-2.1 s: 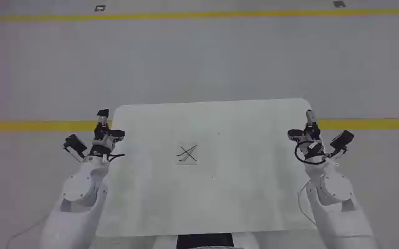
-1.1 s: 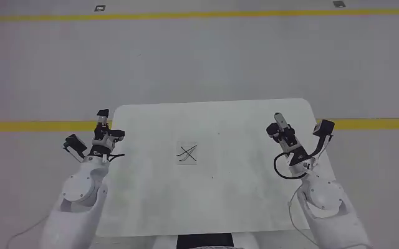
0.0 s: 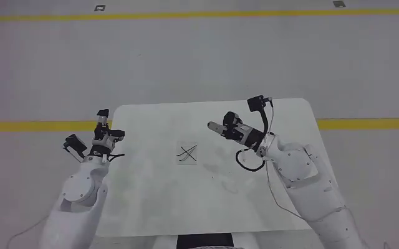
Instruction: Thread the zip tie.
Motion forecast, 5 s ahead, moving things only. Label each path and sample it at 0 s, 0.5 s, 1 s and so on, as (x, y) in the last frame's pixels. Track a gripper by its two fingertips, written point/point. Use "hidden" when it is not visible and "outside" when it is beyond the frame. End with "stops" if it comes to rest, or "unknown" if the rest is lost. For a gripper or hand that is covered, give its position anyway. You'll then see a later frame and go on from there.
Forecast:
robot's right gripper: (208, 126)/(225, 118) (183, 127)/(207, 111) (183, 128)/(207, 111) (182, 136)/(207, 119) (181, 141)/(206, 121) (179, 150)/(204, 130) (172, 155)/(198, 137) (172, 156)/(199, 139) stops

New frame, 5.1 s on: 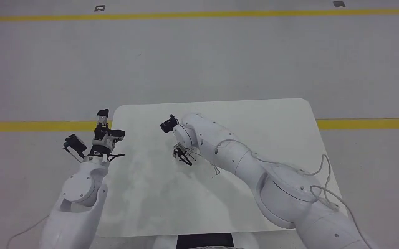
robot's right gripper: (172, 158)/(198, 140) (169, 157)/(194, 136) (178, 153)/(195, 137) (184, 155)/(192, 147) (184, 156)/(190, 150) (186, 155)/(188, 153) stops

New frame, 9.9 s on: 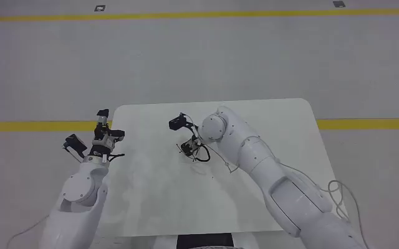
black zip tie: (184, 152) (181, 152) (183, 153) (182, 156) (179, 157) (179, 157) (179, 161) (180, 163) (180, 164) (178, 165) (178, 167)
black zip tie: (188, 149) (186, 148) (188, 148) (187, 151) (184, 152) (184, 152) (184, 154) stops
robot's right gripper: (182, 153)/(183, 153) (180, 152)/(180, 152) (182, 152)/(182, 152) (182, 157)/(182, 156) (177, 157)/(178, 157) (178, 155)/(179, 155) (178, 161)/(179, 161) (178, 163)/(178, 163) (178, 164)/(179, 163) (176, 165)/(177, 165) (177, 167)/(177, 167)

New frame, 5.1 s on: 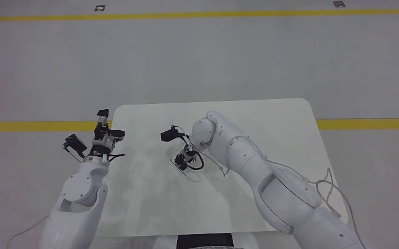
black zip tie: (178, 167) (174, 168) (168, 166) (163, 161) (161, 159) (161, 143) (161, 128) (161, 122) (162, 120) stops
robot's left gripper: (119, 132)/(104, 111) (119, 132)/(104, 111) (119, 132)/(104, 111) (119, 132)/(104, 111) (119, 132)/(104, 111) (119, 132)/(104, 111) (119, 132)/(104, 111) (140, 139)/(139, 120) (149, 139)/(147, 124) (153, 138)/(157, 131) (154, 134)/(157, 125)
robot's right gripper: (177, 168)/(177, 167) (175, 169)/(175, 169) (166, 168)/(166, 168) (161, 159)/(161, 159) (160, 158)/(160, 158) (158, 139)/(159, 139) (161, 128)/(162, 128) (161, 120)/(161, 120) stops

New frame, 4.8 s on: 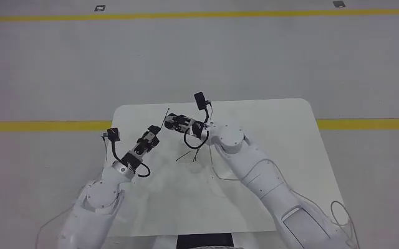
robot's left gripper: (153, 136)/(157, 128) (156, 134)/(160, 126) (159, 134)/(164, 128) (163, 132)/(166, 128) (165, 131)/(167, 128) stops

